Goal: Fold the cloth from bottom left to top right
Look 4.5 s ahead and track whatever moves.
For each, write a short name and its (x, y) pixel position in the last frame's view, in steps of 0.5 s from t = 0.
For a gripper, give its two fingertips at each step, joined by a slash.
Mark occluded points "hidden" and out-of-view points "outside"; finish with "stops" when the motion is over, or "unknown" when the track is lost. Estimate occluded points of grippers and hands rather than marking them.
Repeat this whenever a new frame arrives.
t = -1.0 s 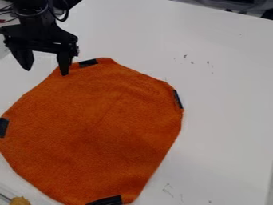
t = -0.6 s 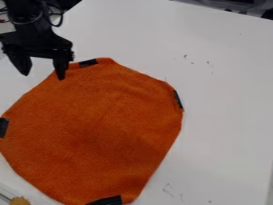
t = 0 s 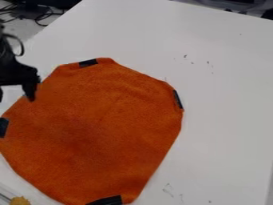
orange cloth with black tape tabs: (90, 132) (90, 132) (87, 133) (83, 133) (77, 132) (88, 132) (100, 133) (103, 133) stops
black robot gripper: (0, 102)/(32, 101) (0, 126)/(14, 126) (0, 134)/(9, 131) (0, 129)/(2, 128) (0, 105)/(0, 105) (32, 98)/(34, 98) (76, 103)/(80, 103) (86, 102)/(96, 104) (83, 98)/(104, 102) (80, 94)/(111, 99)

